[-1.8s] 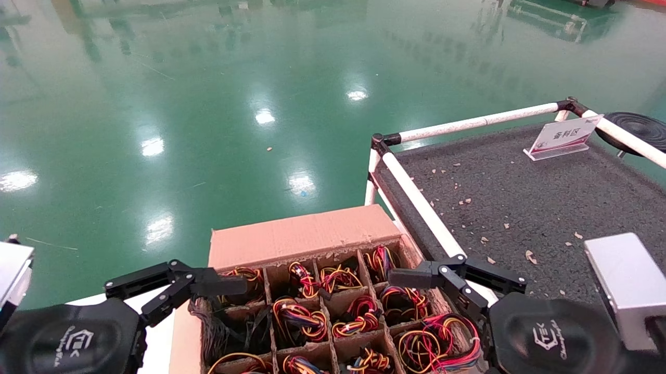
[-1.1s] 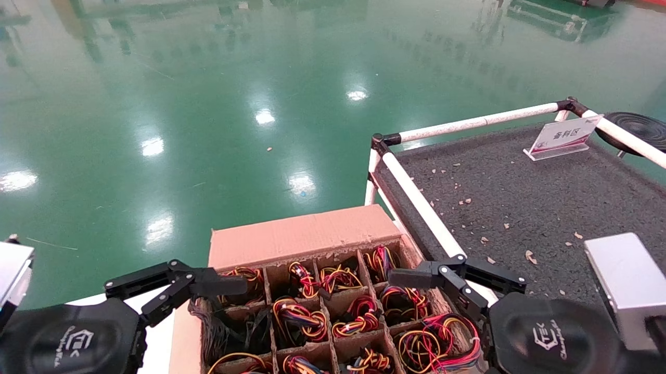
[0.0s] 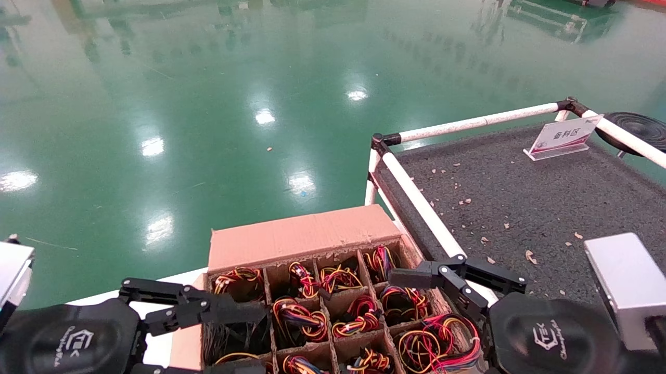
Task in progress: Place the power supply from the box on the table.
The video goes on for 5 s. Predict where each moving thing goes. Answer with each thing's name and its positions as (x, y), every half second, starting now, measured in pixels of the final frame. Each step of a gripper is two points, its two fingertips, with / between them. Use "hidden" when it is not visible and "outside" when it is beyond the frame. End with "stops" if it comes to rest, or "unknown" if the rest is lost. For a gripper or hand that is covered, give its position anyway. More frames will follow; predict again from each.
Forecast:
left gripper: (264, 313)/(263, 368) (267, 333)/(267, 344) (267, 332)/(267, 342) (263, 312)/(262, 368) (254, 293)/(255, 373) (249, 288)/(251, 373) stops
right gripper: (389, 277)/(383, 373) (389, 277)/(383, 373) (426, 255)/(410, 343) (480, 255)/(455, 308) (456, 252)/(429, 289) (434, 243)/(404, 272) (415, 238)/(382, 262) (394, 248)/(364, 274) (392, 251)/(364, 275) (386, 257)/(369, 270) (381, 260)/(373, 266)

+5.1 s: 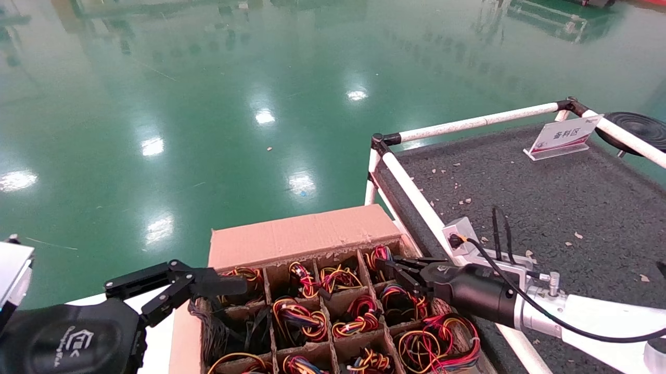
grey power supply with coloured cables: (383, 270) (374, 254) (365, 216) (389, 154) (514, 105) (600, 145) (571, 171) (511, 190) (494, 190) (487, 182) (467, 182)
right gripper: (380, 261)/(375, 265) (359, 219)/(354, 224) (344, 146)/(339, 152) (407, 25)/(401, 28) (547, 0)/(542, 2) (619, 42)/(613, 46) (595, 86)/(589, 90) (539, 116)/(533, 120) (514, 117)/(507, 122) (493, 109)/(487, 114) (482, 108)/(476, 113)

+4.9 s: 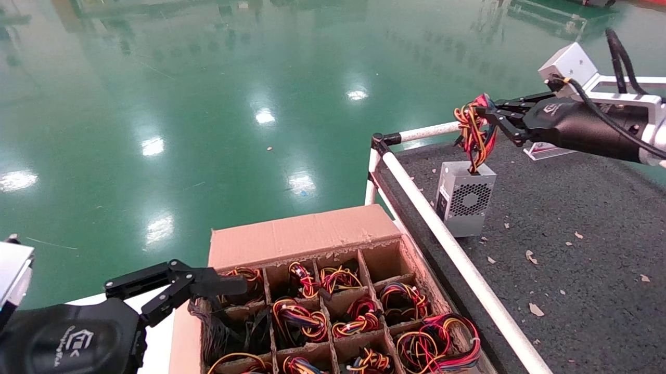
right gripper: (482, 107)/(476, 111) (482, 113)/(475, 118) (482, 119)/(475, 126) (483, 125)/(475, 133) (497, 121)/(469, 144) (503, 105)/(467, 133) (482, 109)/(447, 143) (455, 119)/(422, 160) (432, 143)/(403, 193) (407, 216)/(392, 301) (391, 265)/(386, 373)

